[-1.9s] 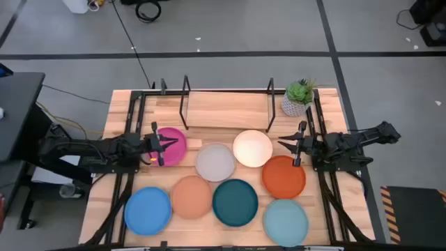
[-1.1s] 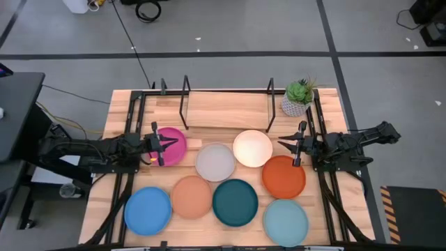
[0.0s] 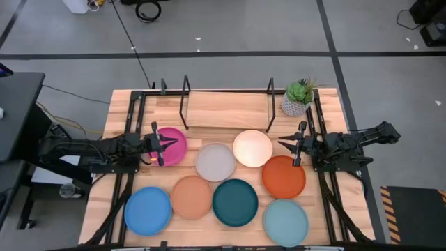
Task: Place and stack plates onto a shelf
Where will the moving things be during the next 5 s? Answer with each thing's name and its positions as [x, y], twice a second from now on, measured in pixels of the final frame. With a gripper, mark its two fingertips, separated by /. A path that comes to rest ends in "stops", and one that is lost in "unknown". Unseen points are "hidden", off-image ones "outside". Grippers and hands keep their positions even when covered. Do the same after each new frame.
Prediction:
orange plate: [284, 177] [284, 177] [284, 177] [284, 177] [284, 177] [284, 177] [281, 177] [274, 177] [256, 166] [241, 135] [242, 115]
robot's left gripper: [179, 139]/[179, 140] [175, 132]/[175, 132] [167, 125]/[167, 125] [156, 108]/[155, 108] [152, 102]/[152, 103] [152, 101]/[151, 103] [152, 101]/[151, 103] [152, 101]/[151, 104] [152, 101]/[151, 104] [150, 105]/[148, 107] [147, 106]/[143, 109]
robot's right gripper: [278, 141]/[278, 137] [287, 125]/[288, 122] [295, 111]/[294, 111] [283, 130]/[283, 129] [278, 157]/[279, 152] [281, 157]/[282, 153] [280, 162]/[281, 159] [278, 159]/[278, 158] [264, 150]/[264, 150] [248, 116]/[248, 115] [245, 96]/[245, 95]

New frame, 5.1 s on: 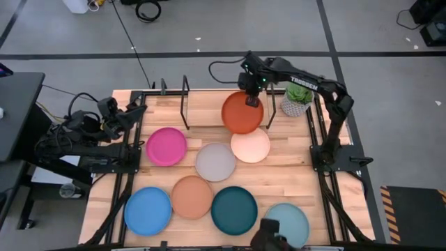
orange plate: [242, 112] [245, 108] stops
robot's left gripper: [148, 106]/[145, 109] [149, 106]/[147, 109] [150, 107]/[147, 109] [151, 108]/[148, 111] [152, 110]/[149, 112] [152, 110]/[149, 112] [152, 110]/[149, 113] [165, 117]/[163, 120] [180, 124]/[179, 126] [179, 116]/[178, 118] [166, 110]/[162, 112]
robot's right gripper: [246, 94]/[246, 94] [251, 89]/[251, 88] [251, 89]/[252, 83] [242, 110]/[243, 105] [245, 126]/[245, 121] [245, 125]/[245, 120] [243, 126]/[242, 121] [242, 131]/[242, 126] [251, 167]/[249, 162] [260, 190]/[259, 185] [247, 194]/[249, 186]

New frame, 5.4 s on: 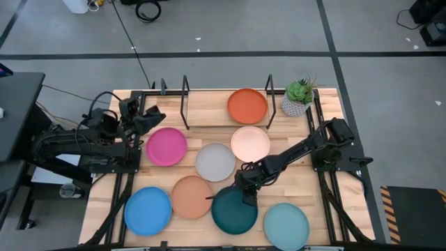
dark teal plate: [234, 211] [239, 210] [239, 174] [241, 122] [245, 99] [248, 100] [248, 104] stops
robot's left gripper: [165, 115]/[161, 118] [165, 120]/[160, 122] [165, 120]/[160, 122] [175, 107]/[173, 110] [176, 97]/[174, 100] [176, 97]/[175, 100] [183, 113]/[183, 115] [179, 159]/[180, 161] [185, 171]/[187, 175] [204, 177]/[205, 180] [222, 179]/[222, 184]
robot's right gripper: [246, 196]/[247, 189] [246, 190]/[246, 190] [250, 155]/[250, 155] [245, 99]/[246, 99] [253, 82]/[253, 82] [254, 85]/[254, 83] [248, 87]/[250, 85] [226, 93]/[227, 89] [220, 111]/[221, 107] [228, 119]/[229, 114] [241, 127]/[243, 122]

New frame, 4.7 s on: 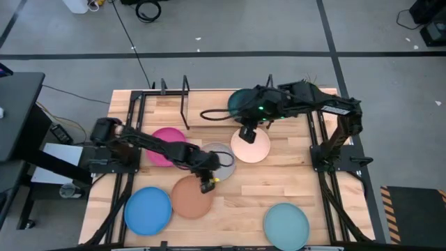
grey plate: [215, 162] [216, 162] [217, 162] [214, 156] [214, 121] [209, 112] [205, 110] stops
robot's left gripper: [213, 177]/[214, 181] [222, 176]/[223, 184] [220, 178]/[220, 183] [217, 175]/[217, 175] [220, 137]/[220, 138] [213, 120]/[213, 120] [213, 122]/[215, 125] [207, 121]/[209, 124] [216, 118]/[219, 122] [224, 118]/[227, 121] [219, 114]/[222, 117]
robot's right gripper: [235, 121]/[237, 116] [244, 131]/[245, 126] [245, 135]/[246, 130] [245, 133]/[246, 129] [245, 131]/[246, 126] [244, 130]/[245, 125] [242, 128]/[244, 123] [241, 126]/[243, 121] [239, 129]/[241, 124] stops

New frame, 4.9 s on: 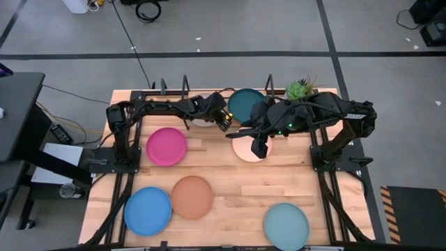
cream plate: [252, 144] [252, 144] [252, 144] [252, 144] [252, 144] [252, 144] [251, 144] [244, 137] [220, 103] [210, 108] [209, 108]
robot's left gripper: [224, 115]/[226, 118] [220, 119]/[223, 122] [219, 118]/[222, 121] [219, 127]/[221, 131] [244, 160]/[244, 164] [251, 159]/[250, 163] [245, 161]/[245, 163] [241, 160]/[241, 160] [222, 117]/[222, 117] [217, 122]/[217, 122] [216, 121]/[216, 122]
robot's right gripper: [240, 131]/[241, 127] [240, 131]/[242, 127] [240, 131]/[242, 126] [244, 129]/[245, 124] [249, 124]/[251, 119] [249, 127]/[251, 122] [250, 128]/[251, 123] [254, 123]/[255, 118] [254, 115]/[256, 110] [254, 112]/[257, 107] [254, 111]/[256, 107]

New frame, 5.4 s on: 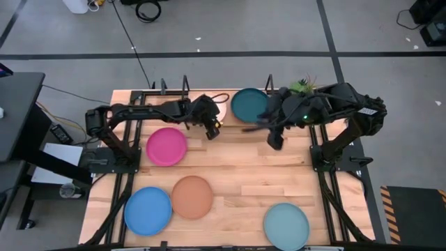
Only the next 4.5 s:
light blue plate: [286, 227] [286, 227] [286, 227] [284, 225] [282, 223] [279, 222] [256, 190] [244, 153] [224, 124] [211, 106]
robot's left gripper: [217, 119]/[220, 124] [213, 106]/[215, 112] [206, 99]/[208, 105] [204, 97]/[207, 103] [204, 97]/[206, 103] [204, 104]/[206, 109] [205, 122]/[208, 126] [211, 125]/[217, 131] [192, 105]/[197, 110] [178, 90]/[182, 96]
robot's right gripper: [255, 123]/[257, 119] [263, 167]/[262, 162] [275, 203]/[272, 197] [274, 208]/[269, 199] [276, 208]/[273, 202] [271, 199]/[271, 199] [256, 170]/[256, 170] [247, 131]/[247, 131] [238, 106]/[238, 106] [224, 91]/[224, 91]

